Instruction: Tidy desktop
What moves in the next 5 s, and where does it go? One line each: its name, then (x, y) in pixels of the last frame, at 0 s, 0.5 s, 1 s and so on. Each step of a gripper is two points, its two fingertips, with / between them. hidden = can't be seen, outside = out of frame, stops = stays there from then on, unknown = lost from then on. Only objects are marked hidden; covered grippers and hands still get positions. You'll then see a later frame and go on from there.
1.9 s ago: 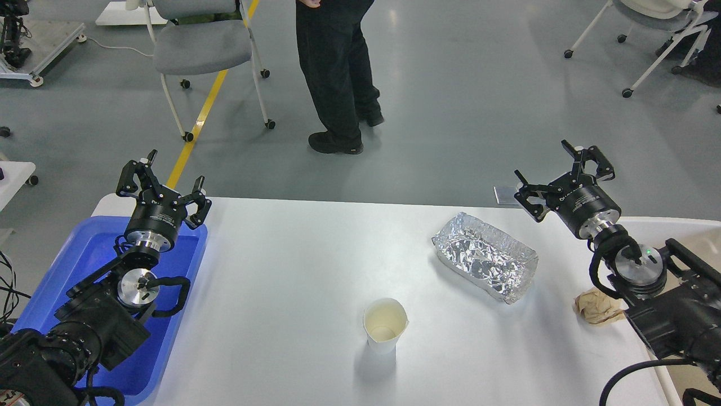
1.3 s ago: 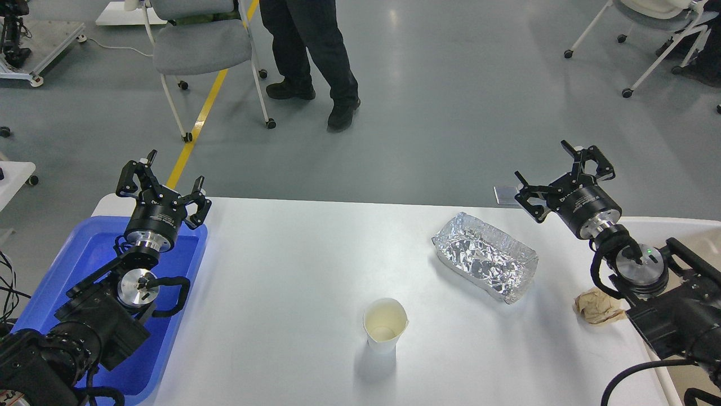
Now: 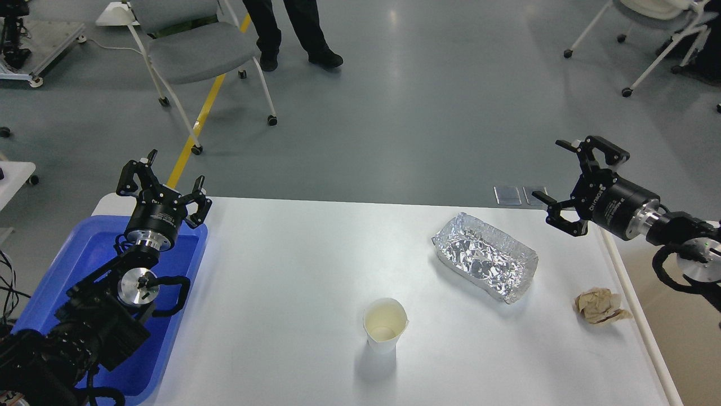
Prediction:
grey wheeled chair: (198, 51) (237, 62) (283, 74) (340, 86) (401, 89) (472, 95) (542, 102) (612, 110) (658, 106) (668, 102) (666, 101)
robot's right gripper: (560, 140)/(537, 186) (482, 164)/(483, 209) (453, 190)/(481, 219) (442, 201)/(481, 218) (417, 239)/(461, 243) (401, 275)/(446, 276) (394, 285)/(437, 292) (387, 289)/(429, 298) (381, 296)/(422, 308) (380, 302)/(420, 316) (383, 310)/(420, 323)

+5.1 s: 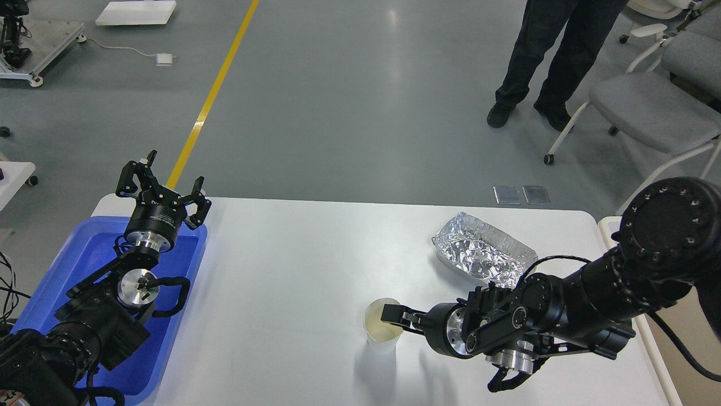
white paper cup: (384, 327) (382, 321) (379, 315) (384, 280) (413, 207) (539, 157) (675, 178) (719, 214) (717, 275) (708, 305) hidden
robot's right gripper: (385, 309)/(417, 320) (400, 315)/(400, 315) (392, 310)/(392, 310) (386, 279)/(386, 279) (416, 203)/(416, 203) (568, 154)/(568, 154) (691, 179)/(691, 179) outside outside outside outside

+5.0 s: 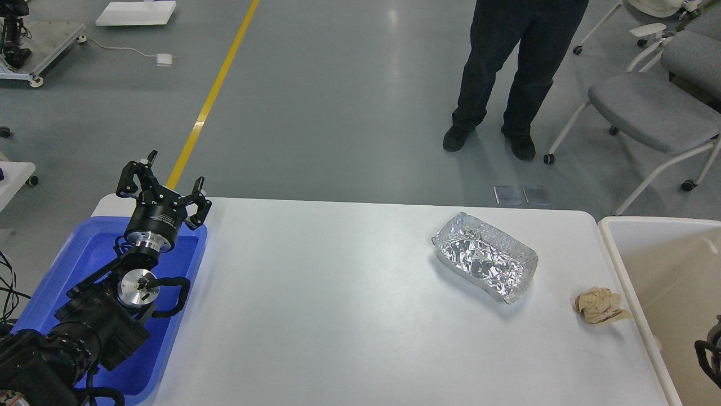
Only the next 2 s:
robot's right gripper: outside outside/(716, 300) outside/(679, 214) (668, 139)/(617, 164) (613, 137)/(565, 158)

